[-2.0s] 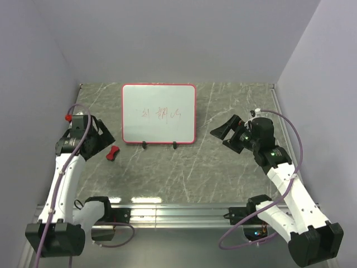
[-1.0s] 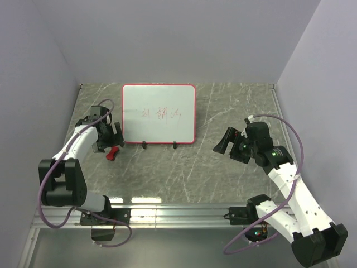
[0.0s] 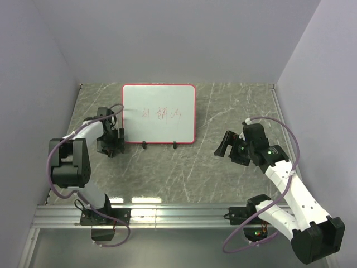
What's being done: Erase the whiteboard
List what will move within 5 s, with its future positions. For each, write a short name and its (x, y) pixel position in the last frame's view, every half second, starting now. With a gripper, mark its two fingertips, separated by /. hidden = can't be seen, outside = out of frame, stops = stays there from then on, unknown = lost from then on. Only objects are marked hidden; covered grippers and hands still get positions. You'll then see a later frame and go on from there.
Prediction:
red bone-shaped eraser: (113, 152) (117, 151) (117, 151) (117, 151) (116, 145) (151, 119) (170, 111) hidden hidden hidden hidden
robot's left gripper: (108, 154)/(123, 152) (109, 144)/(124, 143) (111, 154)/(124, 154) (115, 154)/(120, 154) (114, 146)/(119, 145) (151, 113)/(155, 112) (178, 114)/(183, 114) (182, 113)/(186, 113) (182, 115)/(186, 115) (175, 110)/(179, 110) (155, 102)/(159, 101)
robot's right gripper: (215, 153)/(231, 159) (215, 154)/(231, 160) (216, 154)/(232, 160) (216, 154)/(233, 160) (215, 149)/(232, 154) (199, 103)/(214, 109) (190, 94)/(203, 100) (188, 99)/(195, 102) (189, 101)/(194, 103) (191, 103)/(195, 104) (193, 104)/(197, 106)

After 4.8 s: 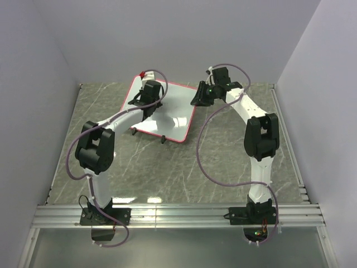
red bone-shaped eraser: hidden hidden hidden hidden (167, 133) (152, 134) (141, 133) (142, 132) (163, 127) (179, 124) (162, 104)
robot's left gripper: (153, 101)/(157, 101) (173, 109)/(178, 109) (165, 116)/(169, 116) (153, 106)/(157, 105) (168, 132)/(172, 132) (149, 136)/(153, 136) (139, 135)/(143, 134) (140, 133)/(144, 132) (174, 125)/(178, 126) (176, 124)/(181, 124) (162, 105)/(166, 104)
robot's right gripper: (192, 103)/(196, 105) (194, 105)/(197, 106) (198, 101)/(198, 101) (199, 101)/(199, 101) (193, 101)/(204, 103) (190, 92)/(199, 96) (175, 106)/(180, 109) (175, 109)/(178, 110) (181, 110)/(184, 111) stops

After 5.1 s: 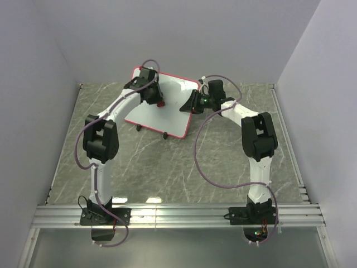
red bone-shaped eraser: (160, 100) (144, 92) (159, 97) (142, 97) (156, 100) (158, 102) (143, 103) (144, 99) (144, 95) (153, 99) (144, 99)
robot's left gripper: (158, 102)/(162, 101) (140, 91)/(144, 90) (159, 99)/(163, 98) (138, 99)/(142, 98) (138, 101)/(142, 100) (164, 104)/(168, 103) (141, 109)/(144, 108) (134, 106)/(138, 105) (143, 97)/(147, 96) (162, 99)/(166, 99) (140, 101)/(143, 100)

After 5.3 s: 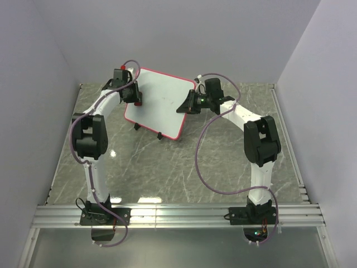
red bone-shaped eraser: (138, 99) (150, 103) (161, 107) (136, 113) (148, 110) (165, 106) (151, 104) (140, 102) (137, 103) (132, 107) (127, 113)
robot's left gripper: (138, 102)/(142, 101) (179, 110)/(182, 111) (173, 110)/(177, 110) (134, 115)/(138, 114) (142, 113)/(147, 114) (167, 108)/(171, 108) (152, 106)/(155, 105) (138, 105)/(142, 104) (137, 106)/(141, 105) (132, 107)/(136, 106) (126, 113)/(130, 112)
robot's right gripper: (177, 112)/(178, 113) (179, 114)/(180, 114) (180, 114)/(182, 115) (178, 114)/(180, 115) (177, 114)/(178, 114) (179, 115)/(180, 115) (178, 115)/(179, 115) (178, 115)/(178, 115) (176, 115)/(177, 115) (179, 125)/(183, 126) (180, 130)/(191, 131)

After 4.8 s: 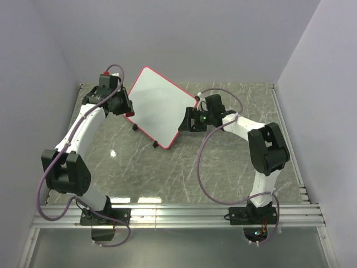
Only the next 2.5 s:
red bone-shaped eraser: (129, 110) (125, 118) (121, 143) (124, 168) (128, 165) (128, 165)
robot's left gripper: (128, 111)/(132, 110) (124, 119)/(128, 117) (117, 144)/(121, 142) (111, 169)/(127, 158) (105, 133)/(123, 120) (99, 113)/(120, 103)
robot's right gripper: (179, 129)/(190, 130) (184, 129)/(196, 129) (193, 126)/(206, 128) (200, 139)/(213, 141) (214, 133)/(229, 135) (222, 136)/(238, 138)

